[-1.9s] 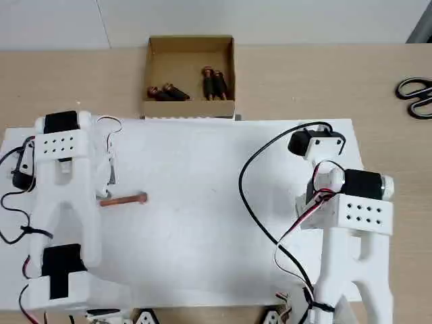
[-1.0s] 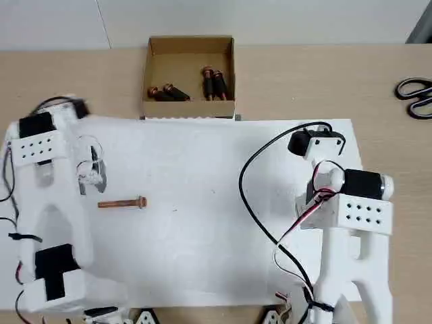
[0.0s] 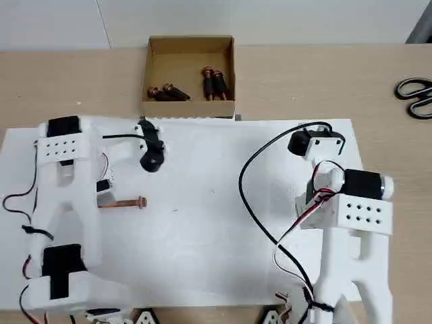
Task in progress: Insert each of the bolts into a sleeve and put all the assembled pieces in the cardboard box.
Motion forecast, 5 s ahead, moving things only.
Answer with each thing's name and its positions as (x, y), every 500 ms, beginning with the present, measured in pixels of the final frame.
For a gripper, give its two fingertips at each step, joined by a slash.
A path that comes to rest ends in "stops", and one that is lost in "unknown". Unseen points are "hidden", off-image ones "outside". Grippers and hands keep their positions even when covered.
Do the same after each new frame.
copper bolt: (122, 203) (123, 203) (123, 204) (124, 204) hidden hidden (144, 176) (147, 187) (151, 197) (160, 188) (171, 186)
left gripper: (106, 182)/(110, 202) (116, 187)/(118, 204) (125, 192)/(126, 206) (134, 192)/(135, 203) (137, 171)/(144, 180) (140, 158)/(151, 164) (140, 161)/(152, 163) (138, 170)/(151, 169) (137, 179)/(150, 175) (143, 173)/(157, 167) (154, 173)/(170, 166)
right gripper: (303, 205)/(315, 207) (303, 205)/(315, 207) (303, 205)/(315, 207) (303, 205)/(315, 206) (304, 204)/(316, 206) (293, 206)/(306, 205) (267, 209)/(282, 205) (246, 210)/(260, 203) (224, 211)/(238, 202) (207, 217)/(220, 207) (198, 216)/(211, 207)

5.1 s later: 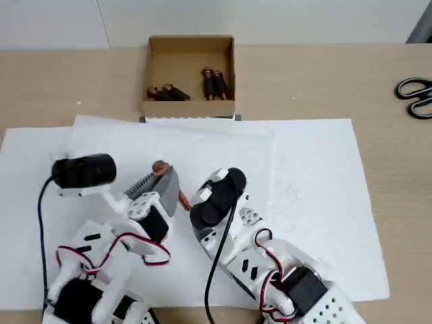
copper bolt: (173, 186) (175, 184) (175, 181) (176, 185) (178, 191) (181, 204) (184, 203) (180, 198) (186, 204) (192, 209) (195, 212)
left gripper: (157, 173)/(172, 167) (159, 169)/(174, 163) (159, 167)/(174, 161) (161, 171)/(175, 164) (164, 177)/(178, 172) (165, 192)/(181, 188) (169, 193)/(184, 190) (164, 187)/(178, 183) (169, 190)/(183, 192) (172, 191)/(187, 200) (159, 184)/(175, 193)
right gripper: (196, 216)/(209, 207) (193, 218)/(206, 208) (190, 220)/(202, 210) (190, 219)/(202, 209) (188, 221)/(200, 211) (187, 221)/(199, 211) (187, 221)/(199, 211) (186, 221)/(198, 211) (188, 219)/(200, 209) stops

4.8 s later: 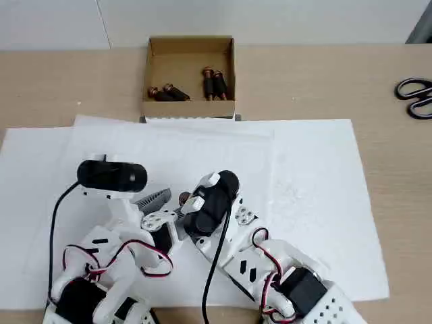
copper bolt: (195, 212) (195, 212) (210, 200) (234, 157) (258, 114) hidden hidden hidden hidden hidden (196, 82)
black sleeve: hidden hidden hidden hidden (261, 107) hidden hidden hidden hidden hidden (197, 86)
left gripper: (169, 190)/(188, 205) (144, 176)/(155, 176) (105, 179)/(113, 180) (112, 183)/(119, 183) (119, 187)/(126, 187) (124, 189)/(131, 189) (129, 190)/(136, 191) stops
right gripper: (190, 217)/(202, 207) (190, 217)/(202, 207) (204, 204)/(217, 195) (226, 161)/(241, 153) (249, 118)/(265, 111) (242, 79)/(257, 73) (227, 40)/(242, 36) (219, 49)/(232, 44) (210, 57)/(222, 53) (204, 62)/(219, 57) (202, 63)/(225, 56)

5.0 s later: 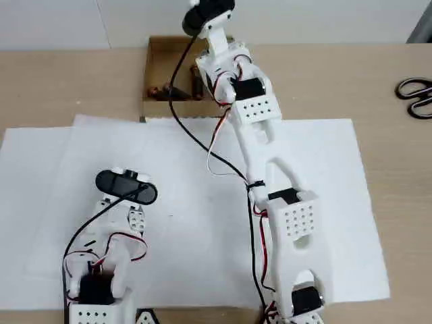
right gripper: (202, 63)/(225, 56) (225, 69)/(246, 63) (248, 75)/(266, 71) (270, 105)/(285, 102) (291, 151)/(304, 150) (298, 184)/(308, 184) (291, 190)/(299, 190) stops

